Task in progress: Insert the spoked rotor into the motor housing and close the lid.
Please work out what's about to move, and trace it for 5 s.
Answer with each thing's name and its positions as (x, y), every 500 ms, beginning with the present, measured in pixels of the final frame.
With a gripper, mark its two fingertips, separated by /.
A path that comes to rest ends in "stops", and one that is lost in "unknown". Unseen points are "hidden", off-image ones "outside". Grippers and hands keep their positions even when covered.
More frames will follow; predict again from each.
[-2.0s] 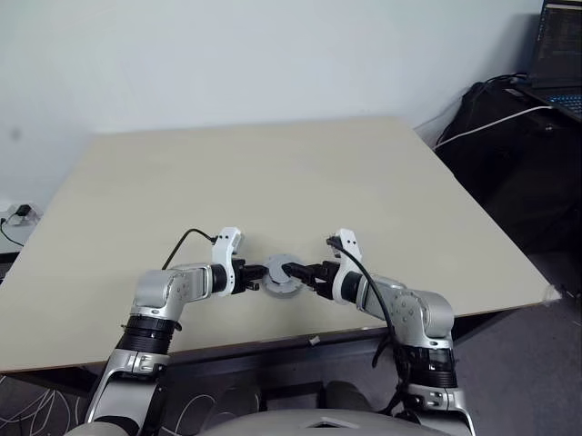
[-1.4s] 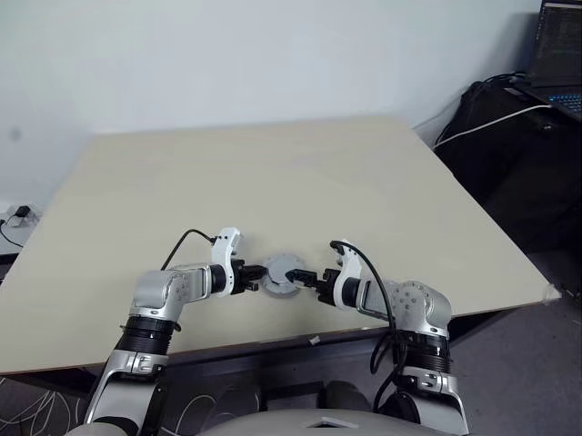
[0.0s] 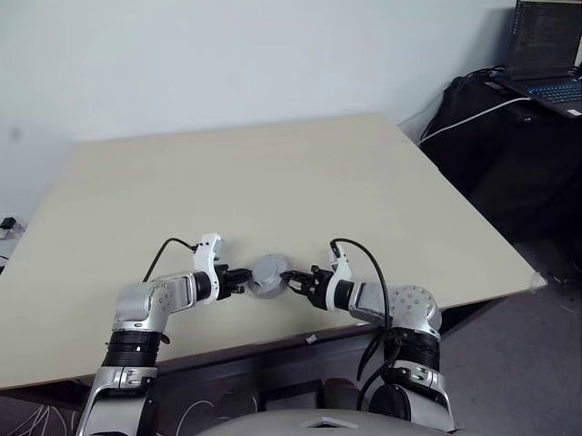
round gray motor housing with lid: (269, 275) (269, 273) (269, 274) (269, 275) (269, 271) (266, 269) (263, 261) (256, 245) (256, 246) (256, 264) (254, 263)
left gripper: (253, 273)/(249, 287) (252, 272)/(249, 286) (253, 272)/(249, 286) (253, 271)/(250, 285) (252, 272)/(249, 286) (250, 261)/(248, 277) (246, 252)/(245, 270) (235, 266)/(233, 283) (233, 269)/(235, 283) stops
right gripper: (280, 275)/(287, 284) (276, 265)/(286, 277) (265, 265)/(282, 281) (257, 275)/(277, 287) (265, 267)/(279, 280) (268, 268)/(277, 278) (267, 261)/(276, 271) (263, 246)/(272, 259) (263, 247)/(272, 261) (262, 264)/(271, 277) (261, 264)/(271, 278)

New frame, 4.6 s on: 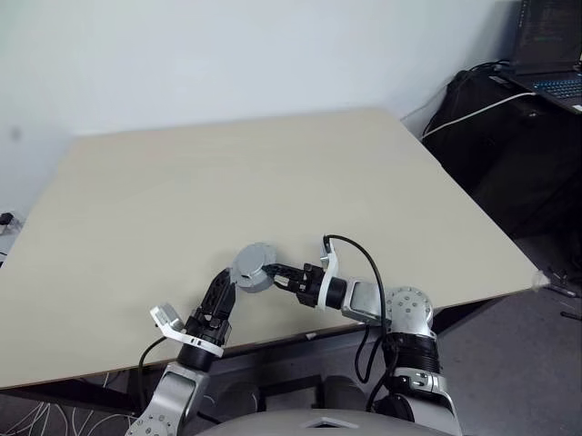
round gray motor housing with lid: (256, 267) (254, 263) (248, 266) (240, 277) (237, 281) (237, 285) (226, 281) (180, 254) (175, 249) (183, 250) (183, 252)
left gripper: (230, 268)/(236, 282) (232, 270)/(239, 284) (231, 271)/(238, 287) (233, 271)/(239, 291) (234, 271)/(238, 293) (233, 276)/(236, 298) (222, 273)/(225, 294) (176, 245)/(179, 263) (173, 236)/(175, 258) (185, 232)/(182, 259) (182, 244)/(188, 262)
right gripper: (262, 267)/(271, 281) (261, 263)/(271, 277) (257, 267)/(266, 281) (250, 277)/(260, 290) (249, 279)/(259, 292) (251, 276)/(261, 287) (255, 272)/(268, 278) (261, 276)/(283, 256) (260, 277)/(286, 252) (260, 279)/(284, 254) (269, 274)/(296, 250)

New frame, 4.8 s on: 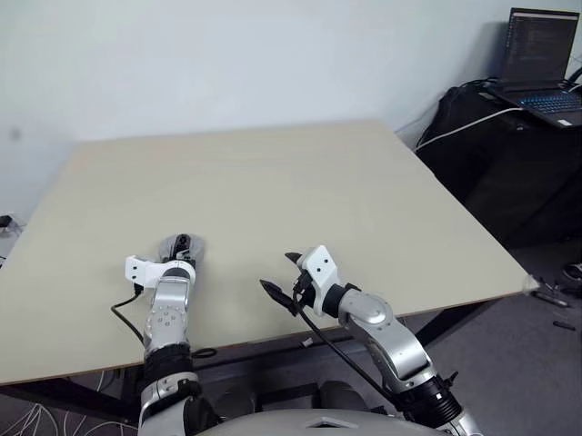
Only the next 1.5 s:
left gripper: (185, 234)/(182, 260) (178, 259)/(198, 265) (172, 277)/(212, 272) (165, 278)/(208, 272)
right gripper: (259, 280)/(284, 254) (284, 265)/(314, 245) (313, 258)/(348, 243) (330, 270)/(367, 262)

